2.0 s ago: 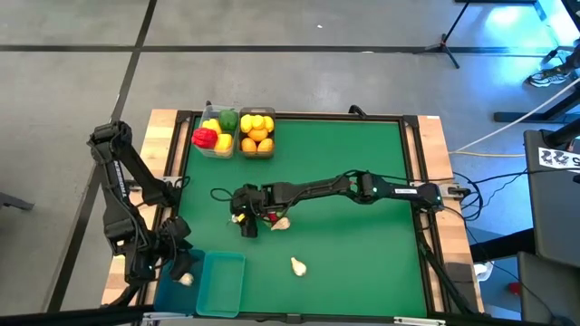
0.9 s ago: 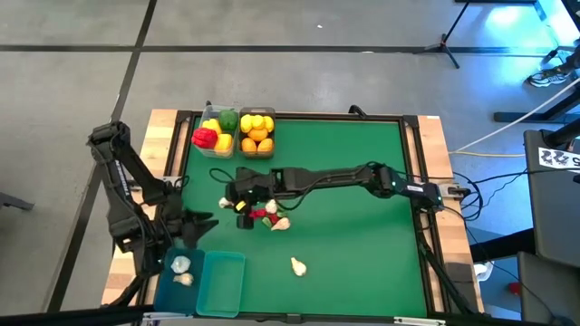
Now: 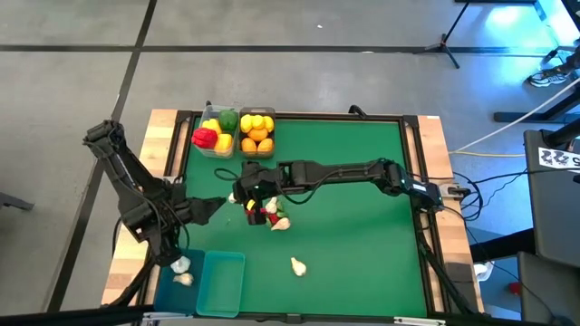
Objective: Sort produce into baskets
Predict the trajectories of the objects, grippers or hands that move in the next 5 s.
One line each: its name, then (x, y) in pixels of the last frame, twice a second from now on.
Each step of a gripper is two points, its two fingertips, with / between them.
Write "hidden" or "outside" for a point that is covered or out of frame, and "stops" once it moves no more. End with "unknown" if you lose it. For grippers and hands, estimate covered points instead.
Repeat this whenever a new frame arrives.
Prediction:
small white garlic bulb: (234, 197) (234, 198) (232, 203) (232, 207) (237, 213) (231, 208) (229, 207) (229, 205) (229, 205) (229, 205) hidden
robot's left gripper: (221, 198)/(226, 199) (224, 200)/(225, 201) (219, 205)/(219, 206) (223, 219)/(222, 225) (229, 214)/(230, 216) (234, 209)/(235, 212) (236, 207)/(237, 210) (237, 204)/(238, 206) stops
robot's right gripper: (235, 201)/(235, 194) (235, 202)/(235, 194) (233, 208)/(232, 201) (233, 213)/(232, 205) (239, 216)/(238, 208) (232, 214)/(231, 206) (230, 210)/(229, 202) (231, 211)/(230, 203) (231, 211)/(230, 203) (231, 210)/(230, 202) (234, 217)/(232, 198)

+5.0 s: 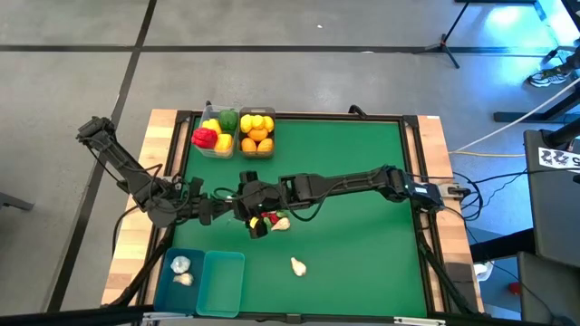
robot's left gripper: (237, 203)/(238, 204) (219, 253)/(218, 258) (186, 270)/(187, 275) (180, 268)/(183, 276) (189, 272)/(192, 283) (211, 243)/(209, 251) (213, 235)/(213, 243) (214, 231)/(214, 240) (216, 225)/(217, 233) (216, 209)/(218, 215) (205, 176)/(203, 178)
robot's right gripper: (234, 217)/(232, 198) (254, 219)/(251, 199) (256, 218)/(252, 199) (255, 217)/(252, 198) (233, 197)/(238, 179) (231, 198)/(236, 181) (235, 198)/(240, 183) (238, 200)/(241, 193) (235, 197)/(236, 194) (229, 229)/(229, 225) (212, 259)/(212, 255)

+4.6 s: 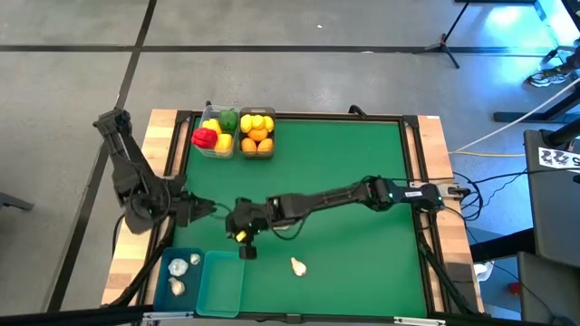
small red chili pepper: hidden hidden hidden (250, 214) hidden hidden hidden hidden hidden hidden (222, 275)
robot's left gripper: (215, 204)/(217, 210) (204, 171)/(201, 173) (206, 174)/(205, 177) (207, 176)/(207, 179) (207, 176)/(207, 179) (206, 176)/(207, 179) (206, 174)/(207, 177) stops
robot's right gripper: (227, 237)/(227, 234) (212, 265)/(212, 261) (220, 277)/(218, 266) (229, 242)/(228, 225) (243, 220)/(243, 206) (244, 211)/(245, 198) (245, 213)/(247, 200) (249, 214)/(250, 205) (248, 212)/(248, 210) (226, 231)/(226, 228) (219, 275)/(218, 271)

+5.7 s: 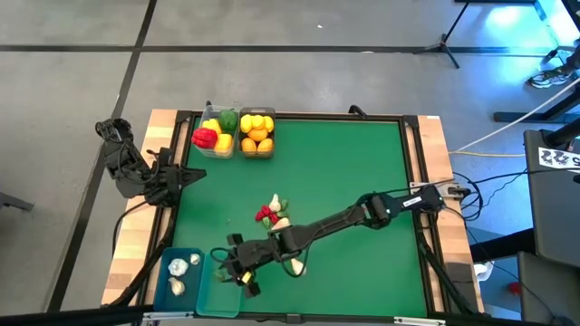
small red chili pepper: (260, 216) hidden hidden hidden hidden hidden (232, 238) (224, 267) (225, 267) (221, 263) (221, 263)
robot's right gripper: (223, 281)/(220, 269) (225, 231)/(224, 216) (250, 220)/(248, 207) (257, 225)/(256, 213) (259, 222)/(258, 211) (257, 220)/(257, 214) (232, 242)/(230, 236) (223, 271)/(221, 264) (227, 275)/(223, 264) (227, 252)/(225, 235) (251, 207)/(254, 193)

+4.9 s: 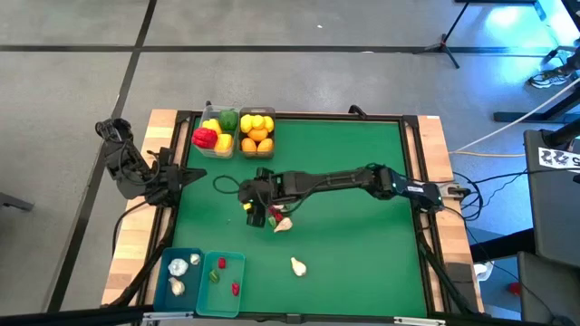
small red chili pepper: (271, 208) hidden hidden hidden (227, 247) (222, 262) (221, 272) stops
robot's right gripper: (247, 208)/(251, 193) (267, 213)/(270, 200) (268, 215)/(271, 204) (261, 209)/(262, 206) (234, 229)/(234, 225) (220, 271)/(219, 267) (221, 276)/(220, 271) (224, 277)/(219, 262) (231, 243)/(227, 227) (262, 198)/(266, 185) (274, 185)/(279, 172)

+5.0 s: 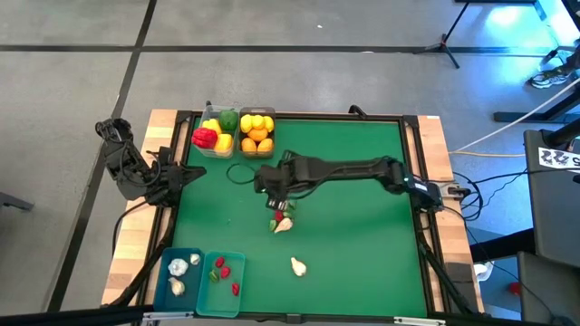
small green chili pepper: (288, 215) (288, 215) (288, 215) (288, 215) (288, 215) (287, 215) (286, 215) (278, 217) (258, 221) (241, 237) (228, 265)
robot's right gripper: (274, 185)/(279, 172) (313, 157)/(320, 143) (307, 183)/(315, 174) (292, 194)/(302, 186) (287, 199)/(297, 192) (288, 204)/(297, 196) (289, 205)/(297, 199) (288, 206)/(290, 204) (259, 212)/(260, 209) (240, 238)/(240, 234) (227, 270)/(225, 266)

